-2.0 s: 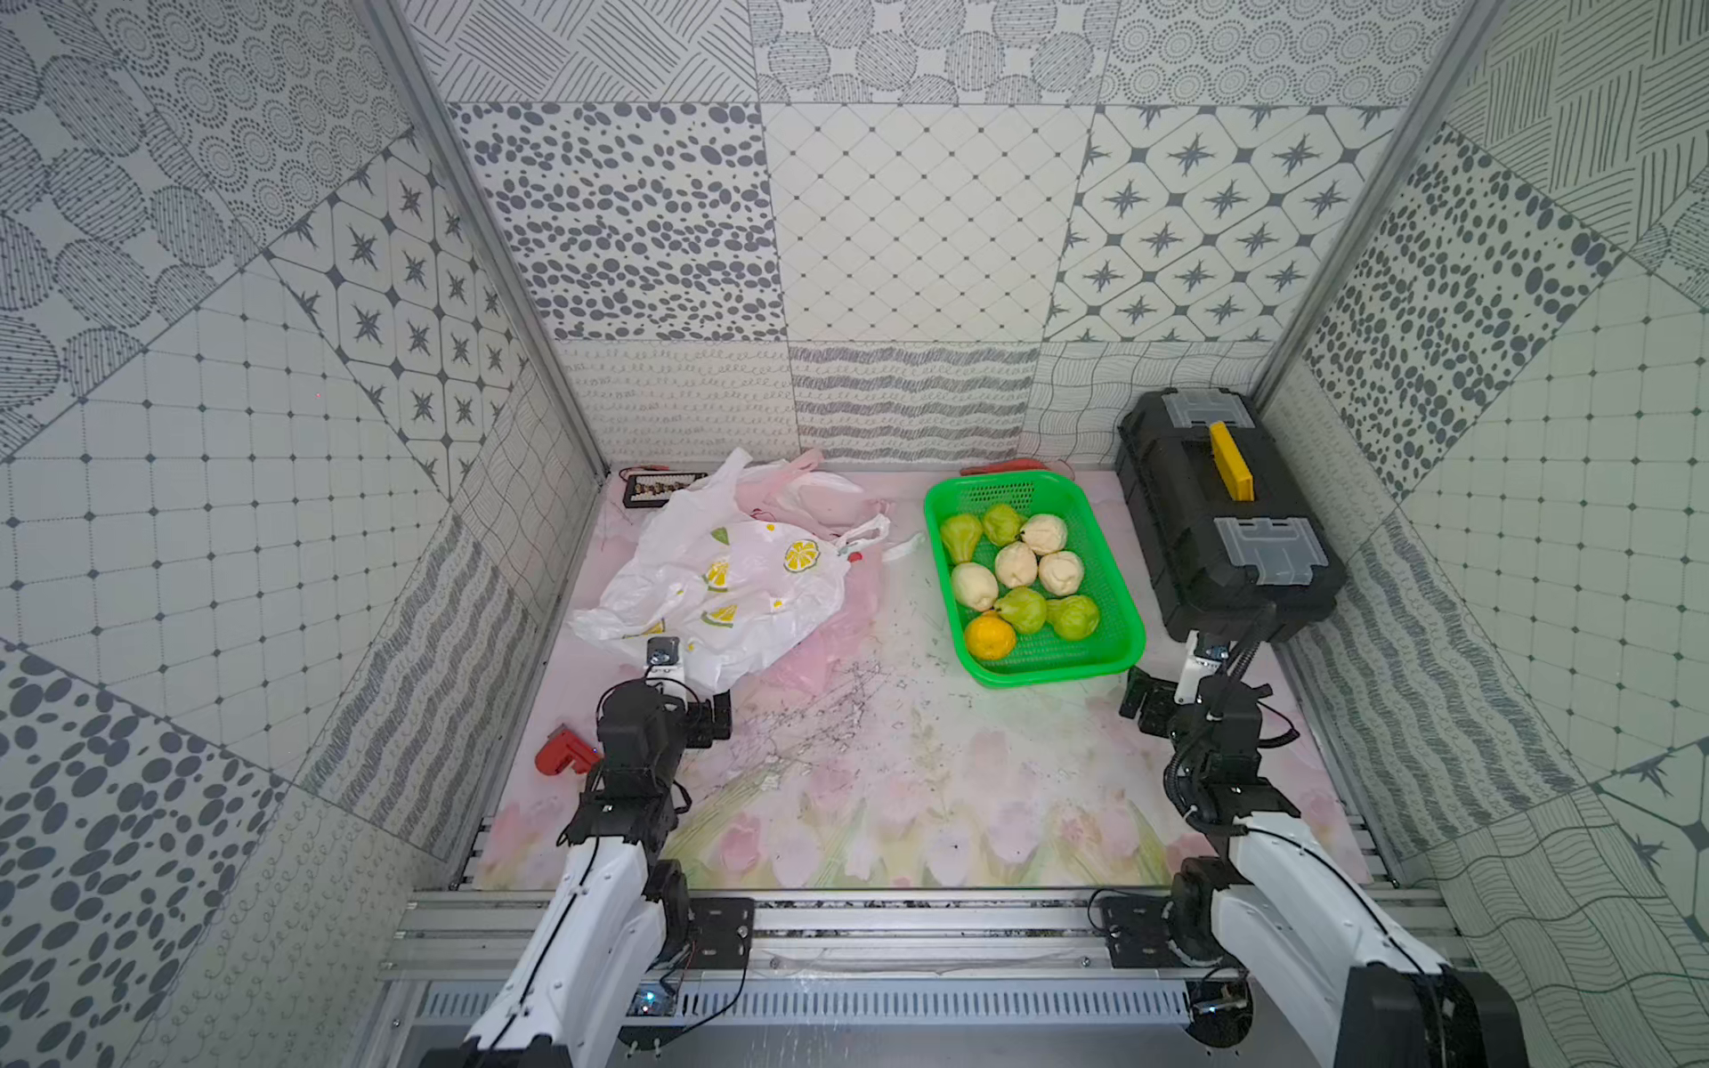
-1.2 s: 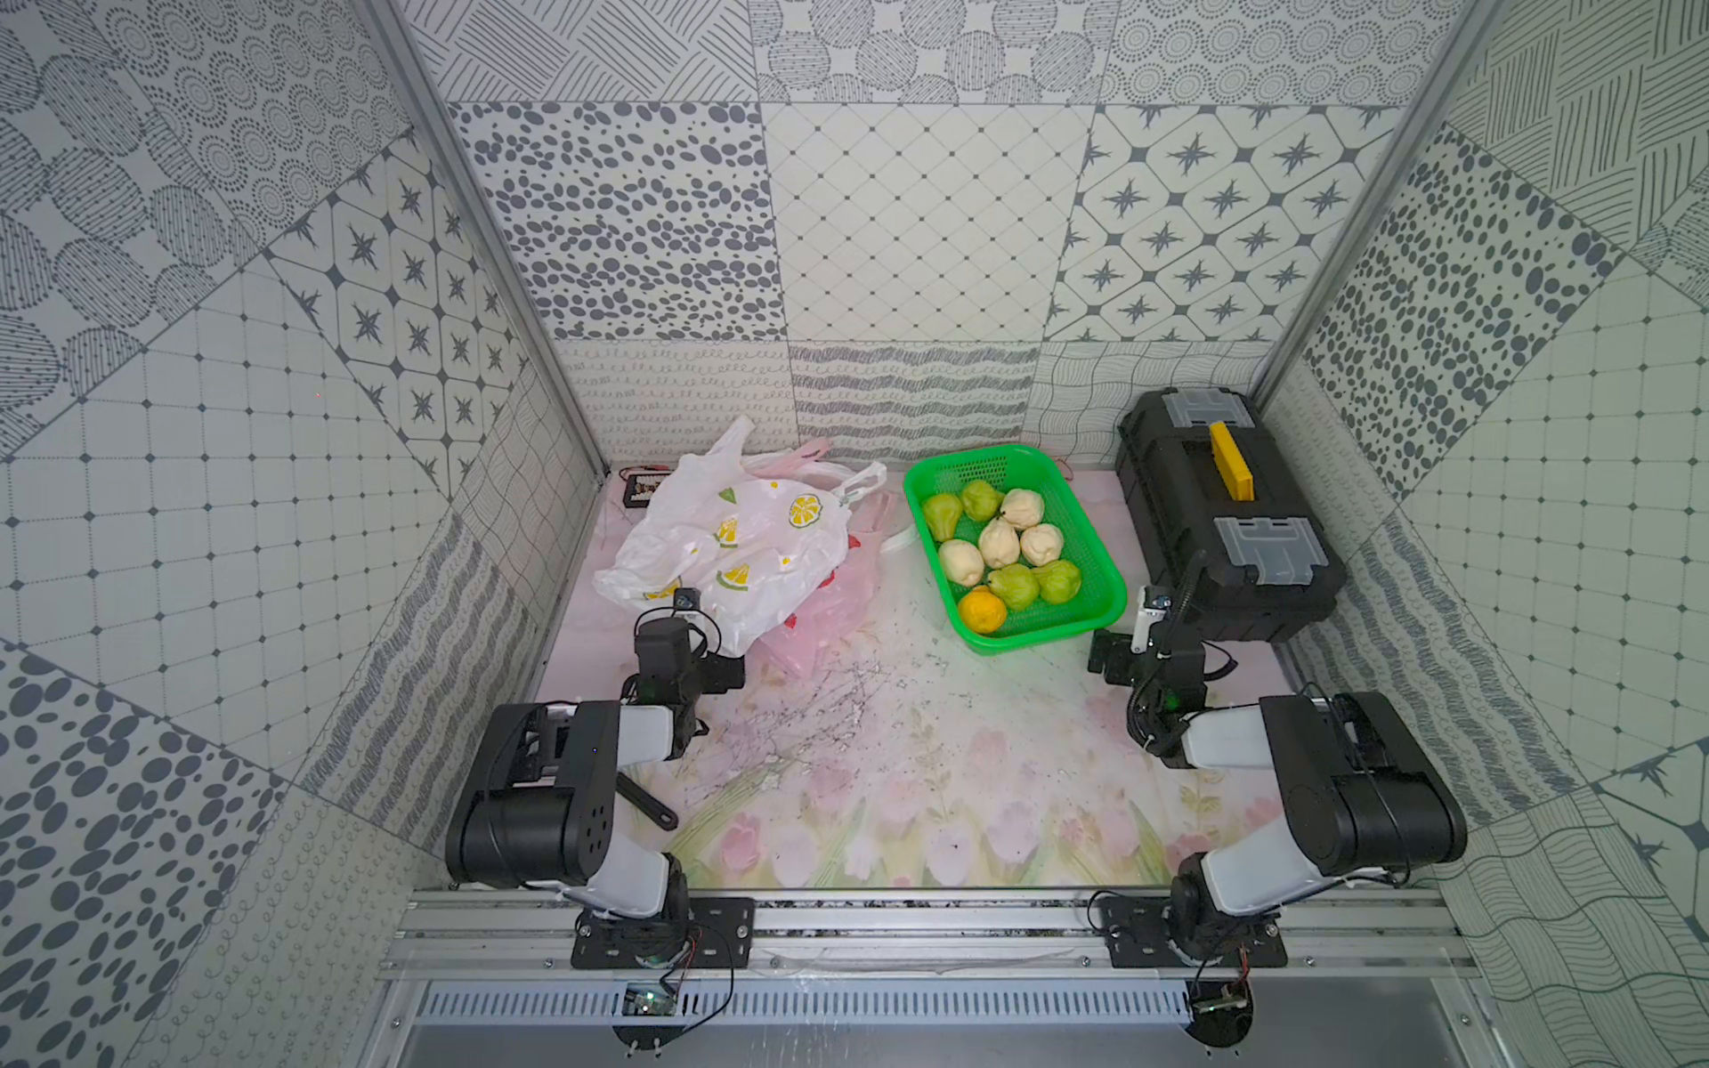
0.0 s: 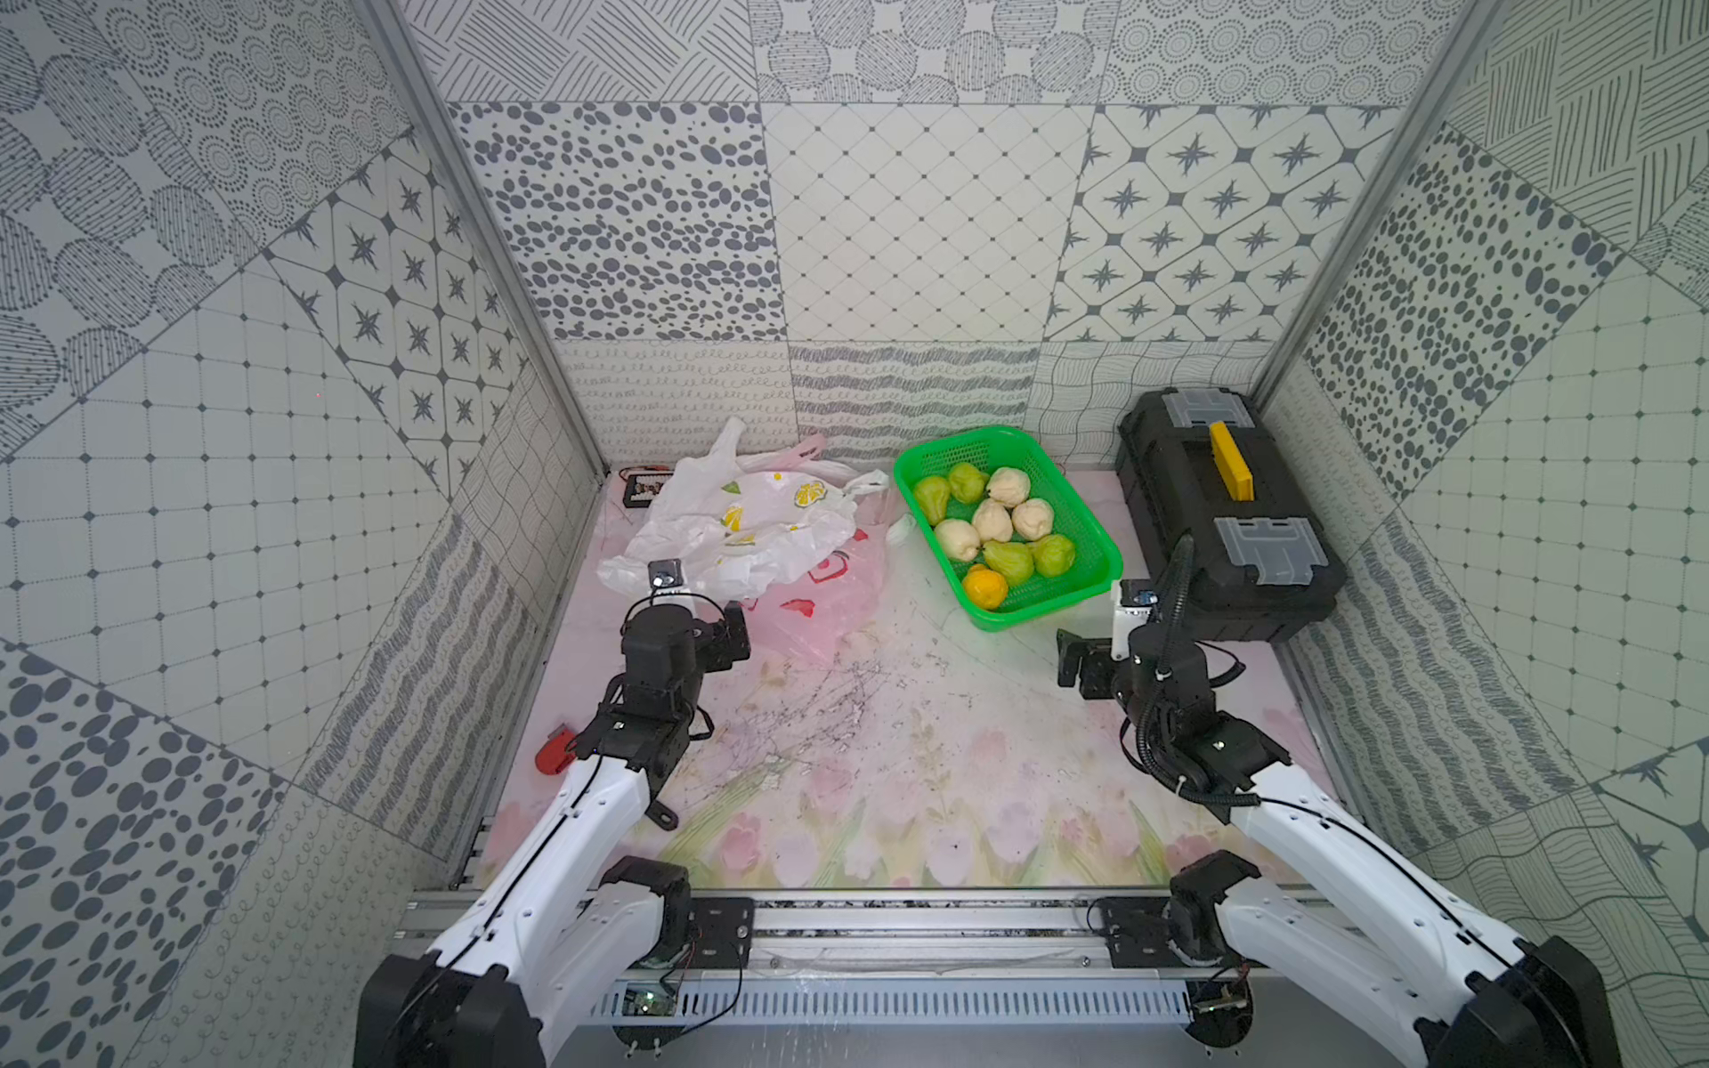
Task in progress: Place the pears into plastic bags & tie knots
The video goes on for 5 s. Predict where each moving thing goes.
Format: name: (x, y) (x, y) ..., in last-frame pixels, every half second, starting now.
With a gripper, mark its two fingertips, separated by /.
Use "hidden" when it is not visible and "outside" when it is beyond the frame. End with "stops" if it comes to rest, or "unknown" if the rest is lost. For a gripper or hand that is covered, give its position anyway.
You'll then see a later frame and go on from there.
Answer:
white plastic bag with lemon print: (742, 523) (761, 534) (751, 541) (745, 550) (760, 562) (774, 574) (796, 609) (844, 601) (844, 614) (845, 624) (847, 631)
green plastic basket: (1007, 526) (1007, 526) (1008, 536) (1011, 546) (1020, 552) stops
orange-yellow pear: (985, 585) (985, 585) (993, 595) (1000, 605) (1009, 615) (1017, 625) (1017, 625) (1017, 625) hidden hidden hidden
green pear: (1052, 553) (1052, 553) hidden hidden hidden hidden hidden hidden (1076, 579) stops
robot's left gripper: (661, 612)/(731, 603) (657, 599)/(709, 579) (685, 572)/(746, 556) (769, 583)/(827, 593) (788, 584)/(788, 584) (847, 628)/(847, 628) (818, 612)/(871, 632) (692, 557)/(762, 542) (707, 546)/(779, 522) (705, 541)/(763, 522) (709, 528)/(762, 510)
robot's right gripper: (1063, 632)/(1131, 632) (1048, 603)/(1095, 620) (970, 573)/(1011, 578) (1015, 623)/(1056, 630) (921, 565)/(974, 583) (856, 536)/(896, 570) (862, 541)/(863, 541) (905, 551)/(906, 551) (907, 585)/(907, 585) (909, 596)/(909, 596) (911, 605)/(911, 604)

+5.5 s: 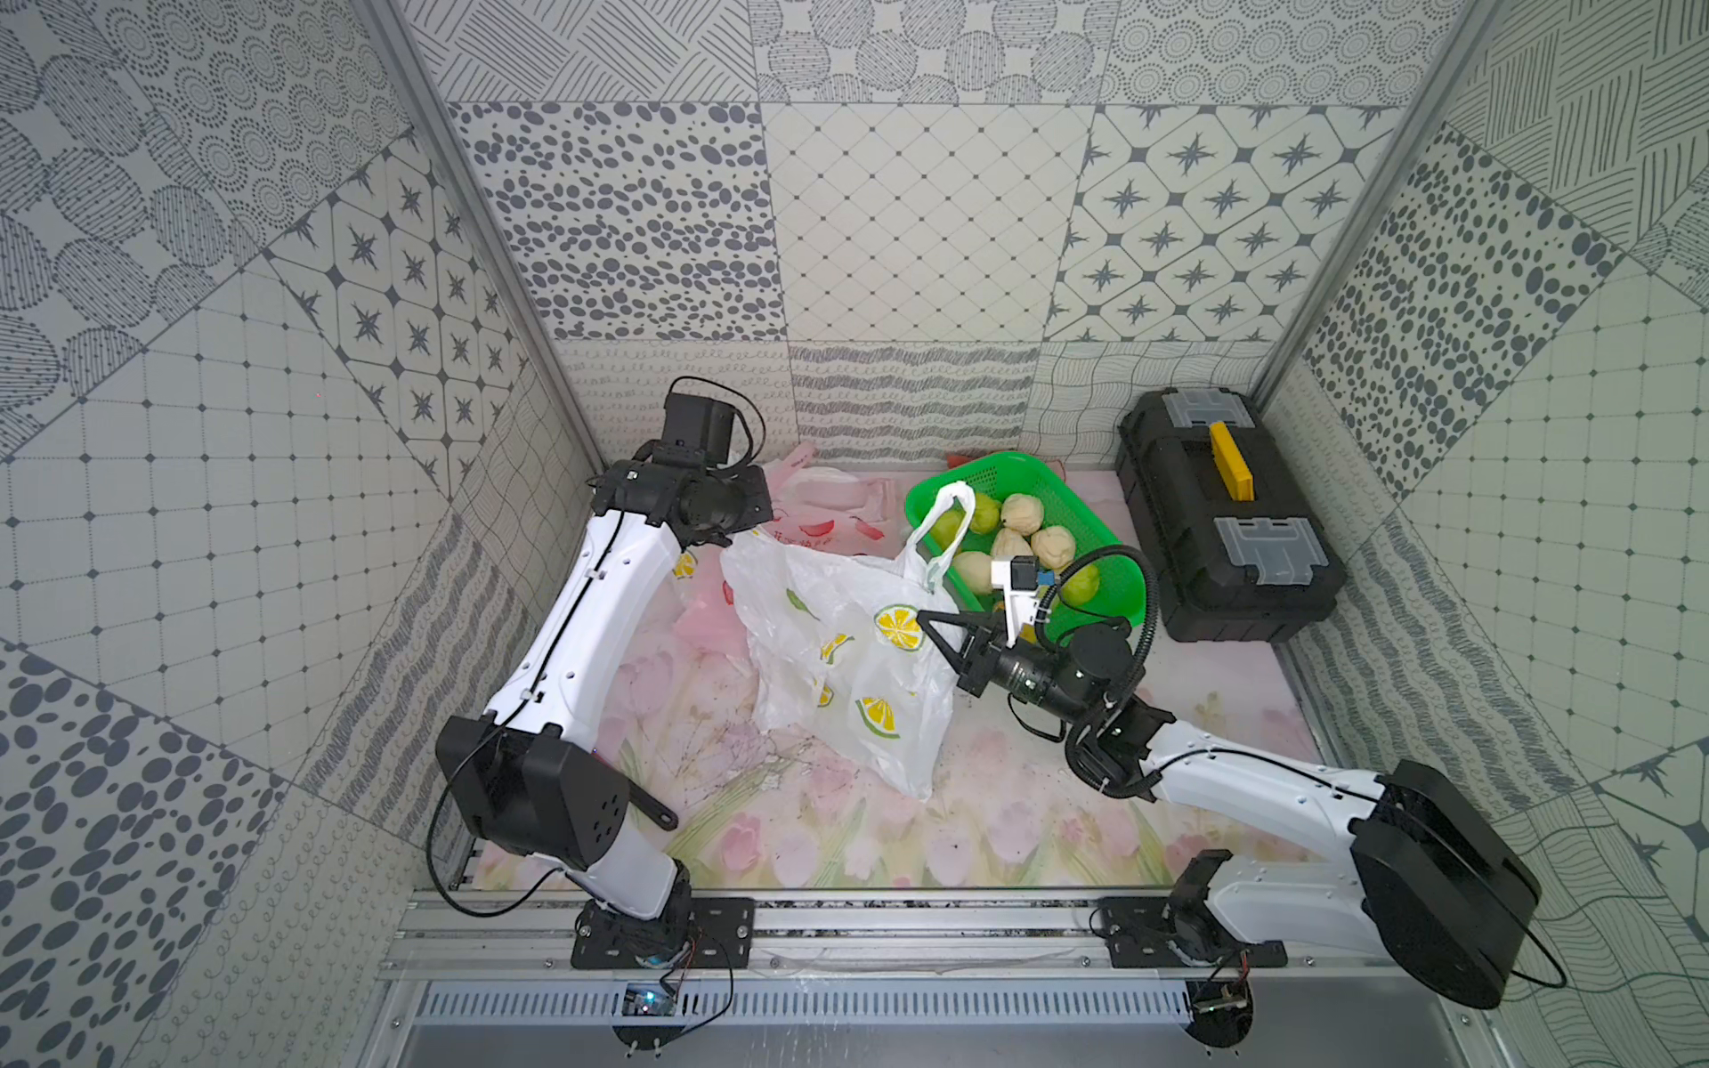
white plastic bag with lemon print: (849, 638) (830, 641) (849, 710) (849, 724) (853, 729) (858, 731) (865, 729) (844, 708) (838, 684) stops
green pear: hidden (1023, 590) (1031, 595) (1031, 595) (1031, 595) (1011, 582) (961, 550) (887, 630) (905, 633) hidden hidden
robot's left gripper: (750, 506)/(750, 506) (745, 515)/(745, 515) (783, 539)/(783, 539) (795, 555)/(795, 555) (807, 562)/(807, 562) (811, 558)/(811, 558) (827, 554)/(827, 554) (853, 546)/(853, 546) (887, 541)/(887, 541) (860, 538)/(860, 538) (834, 541)/(834, 541)
robot's right gripper: (922, 613)/(922, 612) (1021, 562)/(1047, 580) (991, 561)/(1040, 575) (1008, 587)/(1067, 597) (1001, 598)/(1059, 599) (1007, 581)/(1059, 586) (938, 549)/(979, 562) (852, 634)/(882, 664) (857, 627)/(906, 652) (979, 563)/(1019, 584) (1007, 609)/(1054, 620)

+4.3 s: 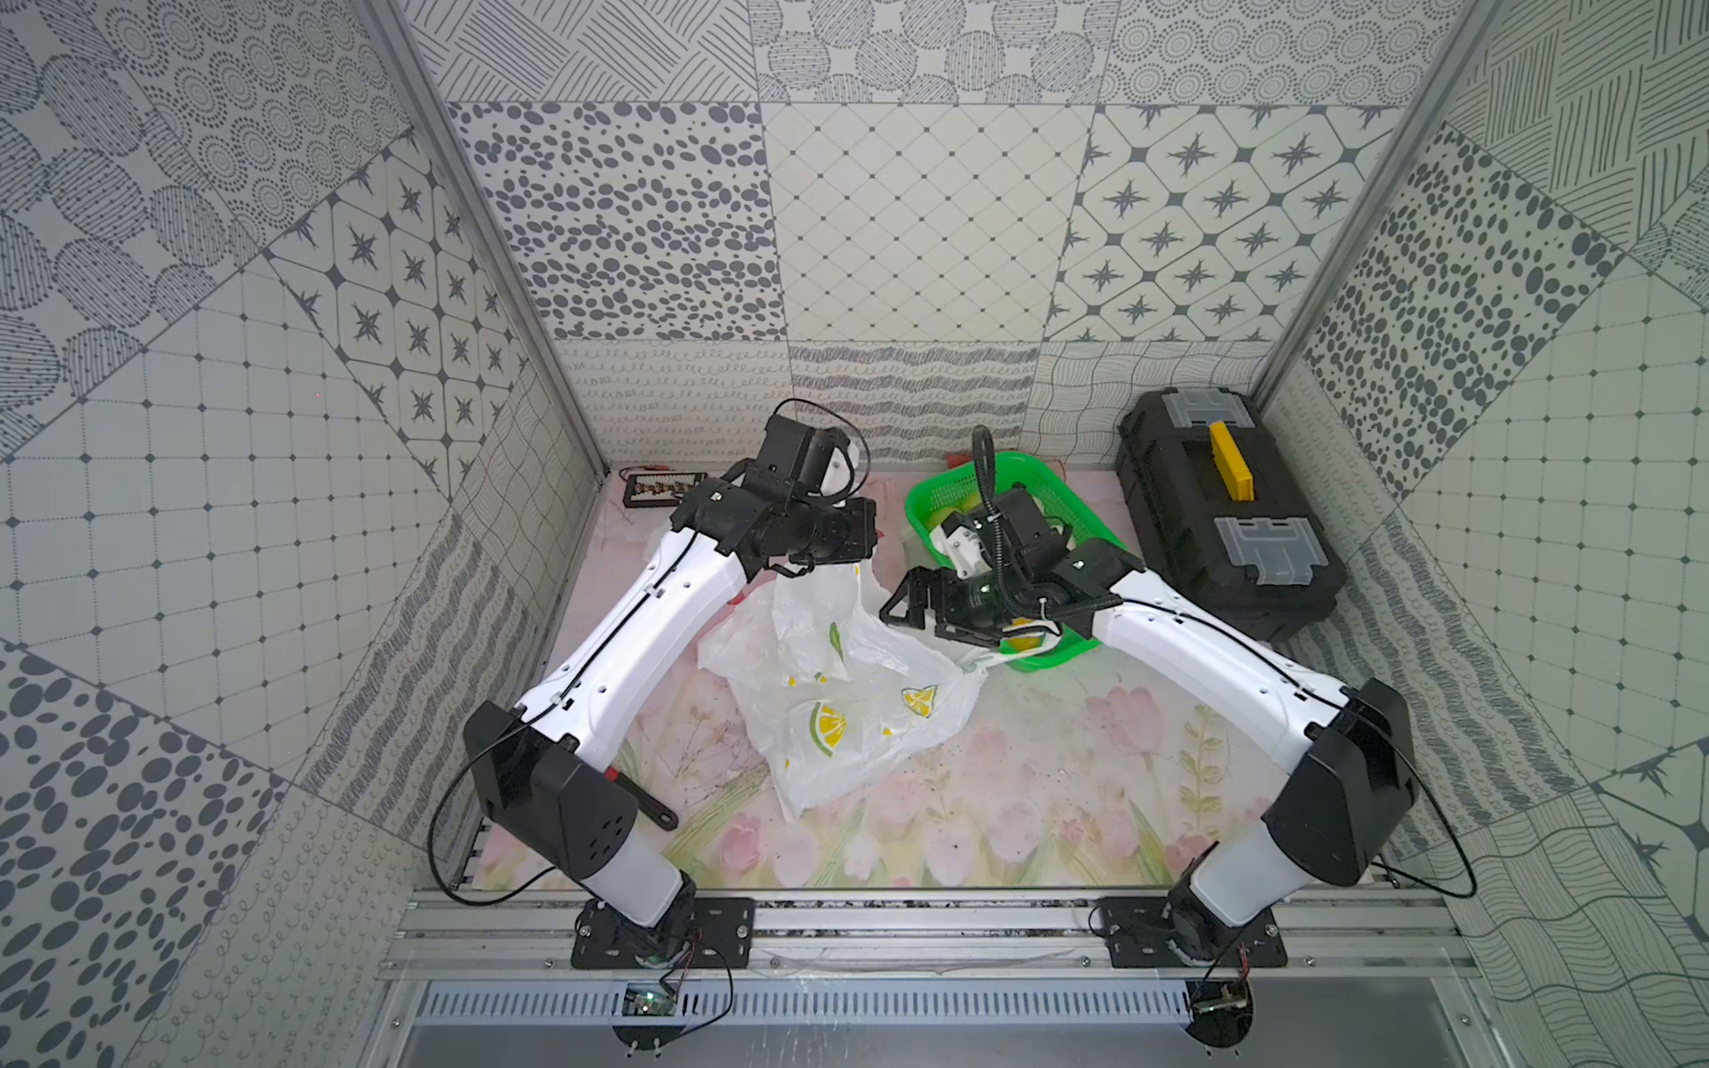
orange-yellow pear: (1017, 625) (1017, 625) (1025, 630) (995, 578) (936, 566) (885, 618) (888, 660) (870, 696) (854, 724) stops
green pear: hidden hidden hidden hidden hidden (1076, 579) (1076, 579) (1076, 579) (1076, 579) (1071, 582) (1012, 580)
robot's left gripper: (876, 539)/(876, 539) (833, 539)/(833, 539) (845, 548)/(845, 548) (849, 549)/(849, 549) (865, 538)/(865, 538) (862, 547)/(862, 547) (875, 545)/(875, 545) (866, 547)/(866, 547) stops
robot's right gripper: (885, 614)/(935, 629) (1030, 583)/(1069, 599) (1002, 622)/(1048, 630) (1018, 596)/(1048, 604) (881, 579)/(907, 573) (876, 637)/(892, 644) (866, 655)/(886, 661) (983, 573)/(1018, 592) (1061, 574)/(1112, 593) (1066, 568)/(1096, 579) (1049, 547)/(1074, 553)

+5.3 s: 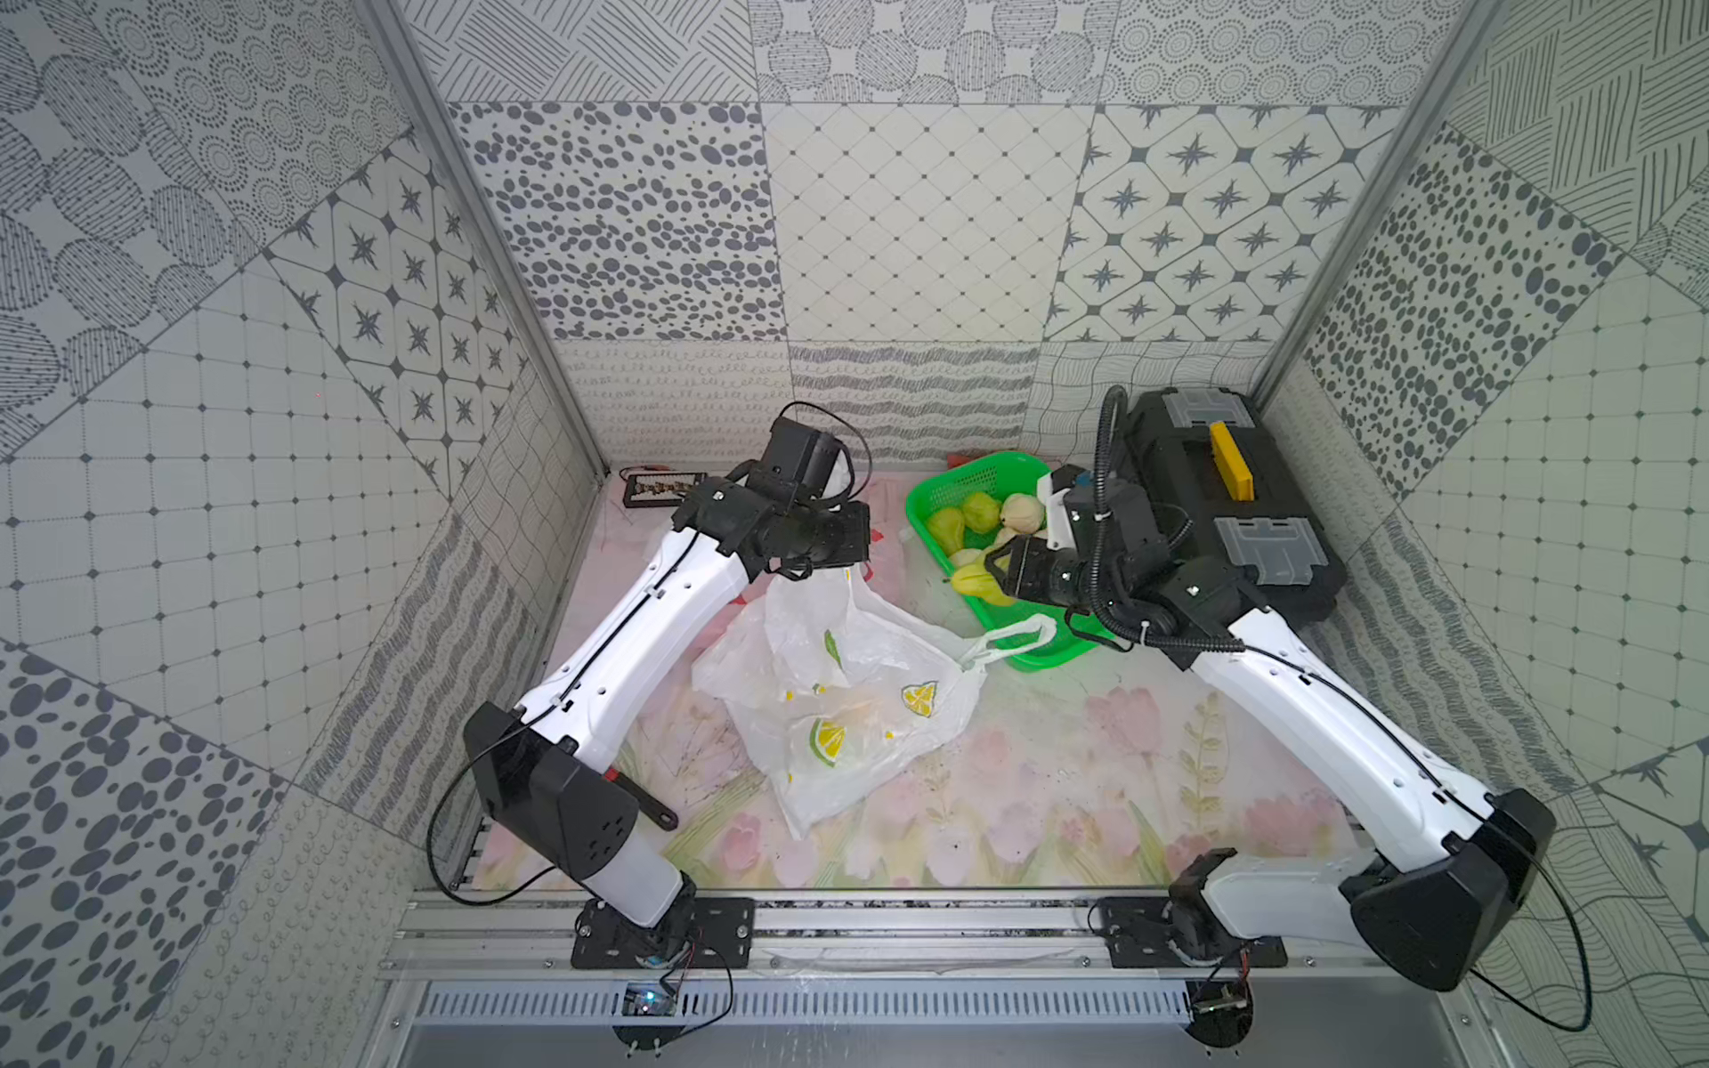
white plastic bag with lemon print: (841, 697) (830, 692) (820, 689) (820, 691) (820, 694) (829, 687) (882, 665) (931, 653) (924, 659) stops
green pear: (980, 579) (881, 649) (892, 641) hidden hidden hidden hidden hidden hidden hidden hidden
robot's left gripper: (862, 543)/(862, 543) (869, 544)/(869, 544) (873, 555)/(873, 555) (863, 550)/(863, 550) (858, 550)/(858, 550) (854, 551)/(854, 551) (795, 555)/(795, 555) (829, 579)/(829, 579) (845, 567)/(845, 567) (862, 558)/(862, 558) (865, 559)/(870, 559)
robot's right gripper: (988, 561)/(1011, 566) (884, 626)/(906, 632) (887, 620)/(908, 634) (911, 610)/(957, 631) (1011, 659)/(1050, 682) (997, 647)/(1000, 649) (965, 536)/(965, 536) (1010, 512)/(1011, 512) (997, 527)/(1041, 513) (872, 647)/(913, 596) (870, 613)/(877, 601)

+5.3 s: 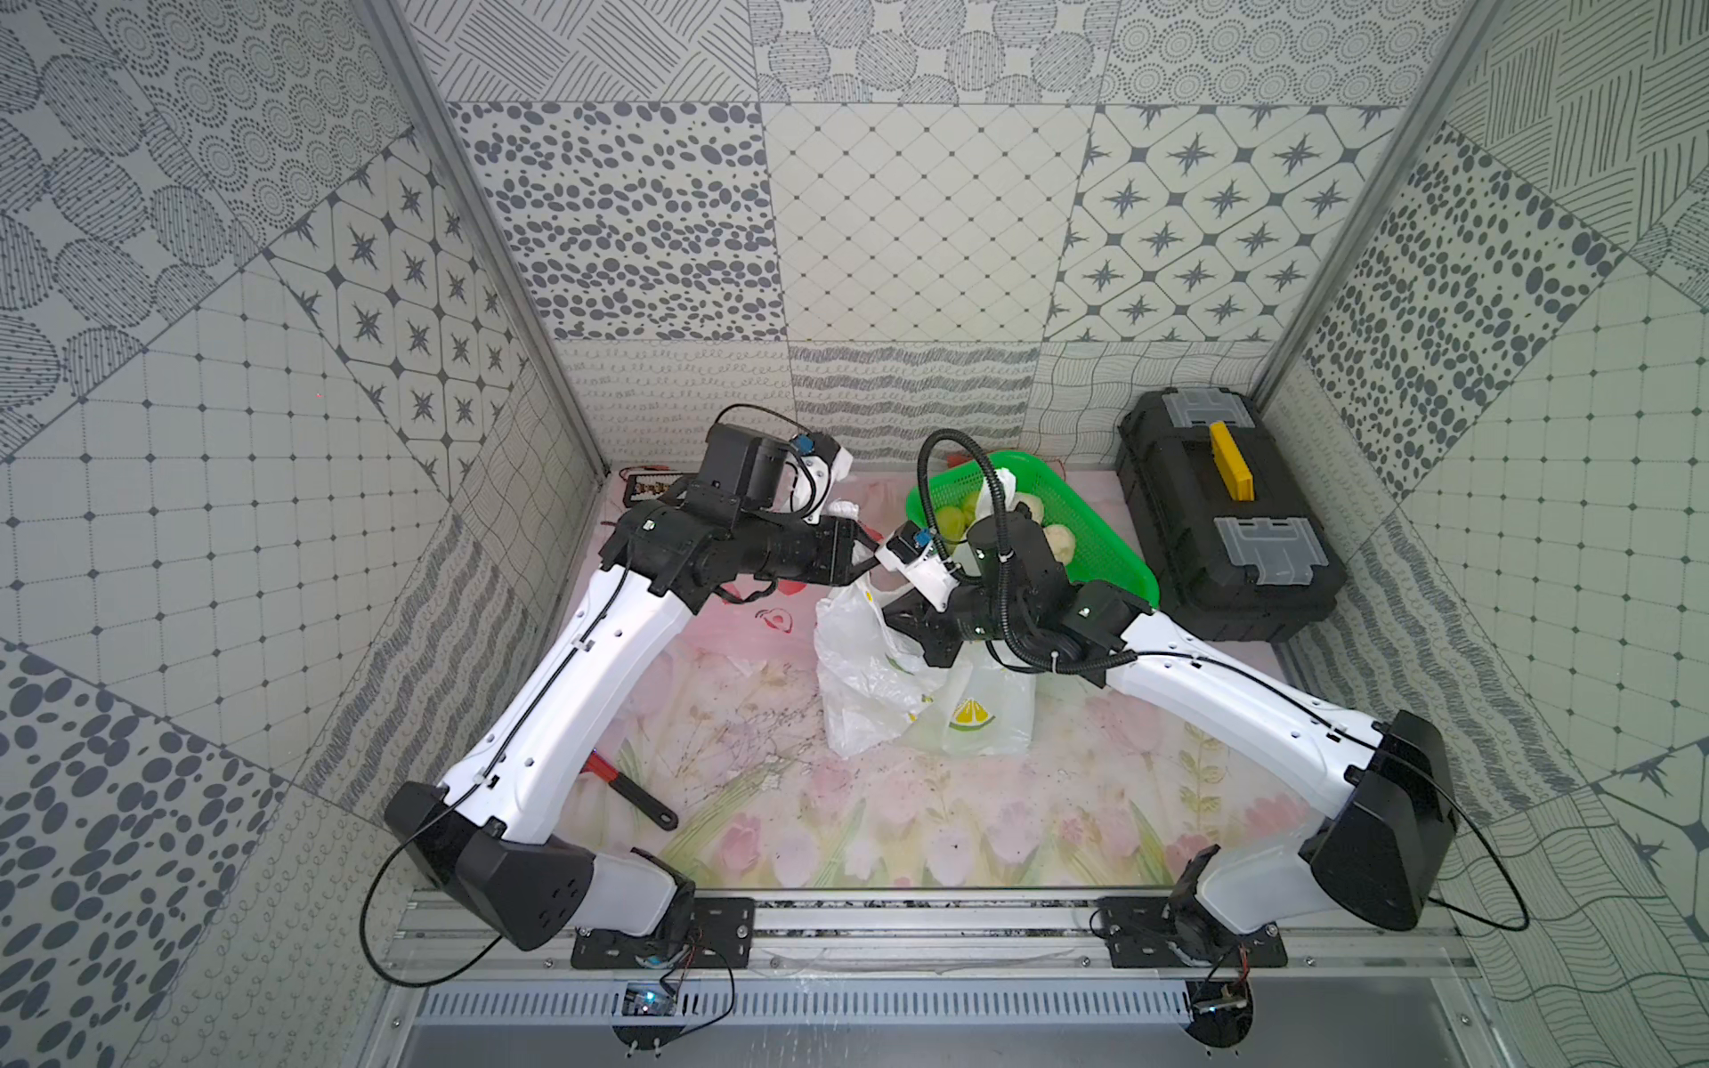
robot's left gripper: (859, 554)/(882, 556) (819, 565)/(865, 575) (779, 539)/(830, 545) (761, 546)/(807, 547) (803, 546)/(843, 548) (840, 524)/(867, 531) (874, 533)/(877, 535) (897, 549)/(900, 552) (901, 555)/(903, 558) (893, 555)/(908, 570) (897, 560)/(897, 560)
robot's right gripper: (880, 618)/(880, 617) (881, 599)/(897, 580) (823, 568)/(856, 534) (823, 595)/(833, 585) (827, 603)/(834, 595) (834, 602)/(840, 595) (878, 562)/(896, 552) (854, 533)/(873, 523) (863, 515)/(871, 512) (857, 513)/(857, 513) (953, 499)/(964, 498)

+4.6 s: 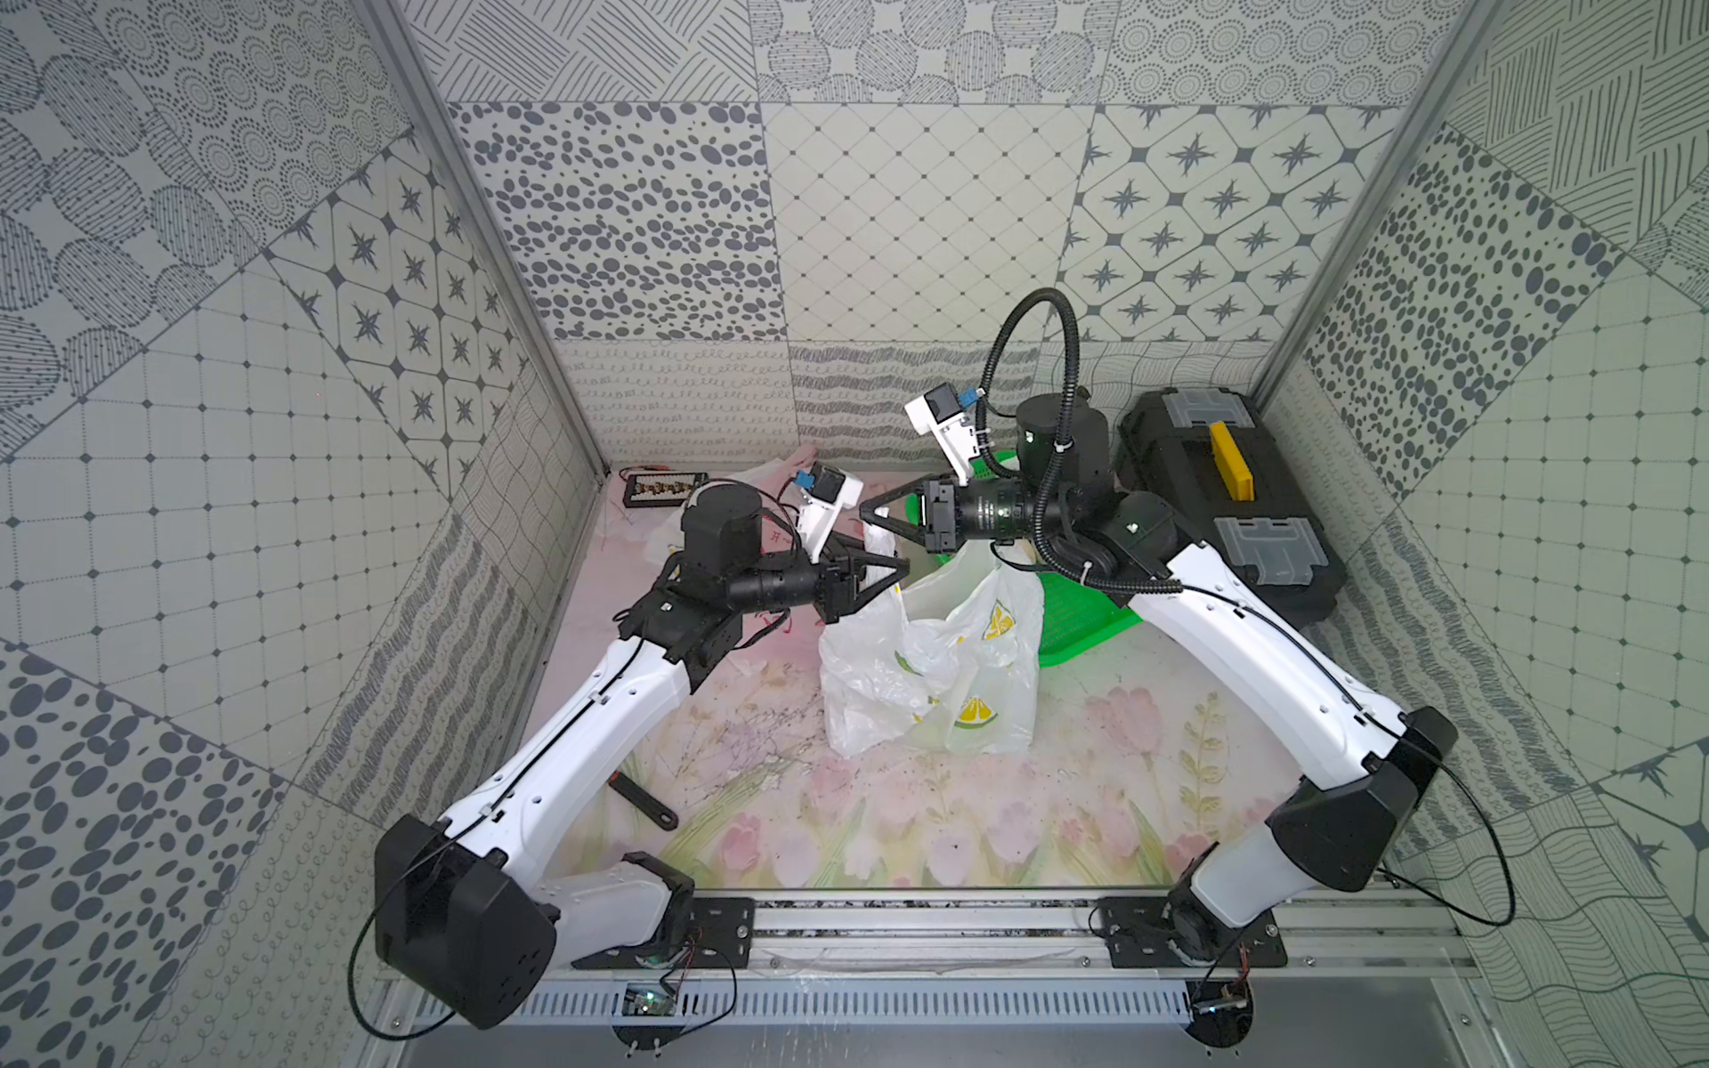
white plastic bag with lemon print: (932, 649) (932, 646) (927, 646) (927, 646) (927, 654) (927, 675) stops
robot's left gripper: (897, 557)/(906, 567) (897, 556)/(897, 556) (893, 565)/(893, 565) (889, 576)/(889, 576) (889, 575)/(889, 575) (902, 576)/(903, 576) (909, 612)/(921, 619) (915, 604)/(934, 618) (922, 605)/(922, 605) (925, 603)/(925, 603) (914, 609)/(925, 621)
robot's right gripper: (859, 513)/(860, 512) (1017, 506)/(1031, 507) (963, 550)/(999, 538) (981, 530)/(1010, 521) (976, 525)/(980, 523) (953, 612)/(953, 611) (945, 611)/(945, 610) (934, 619)/(934, 619) (944, 606)/(965, 584) (912, 572)/(919, 564) (906, 567)/(906, 567)

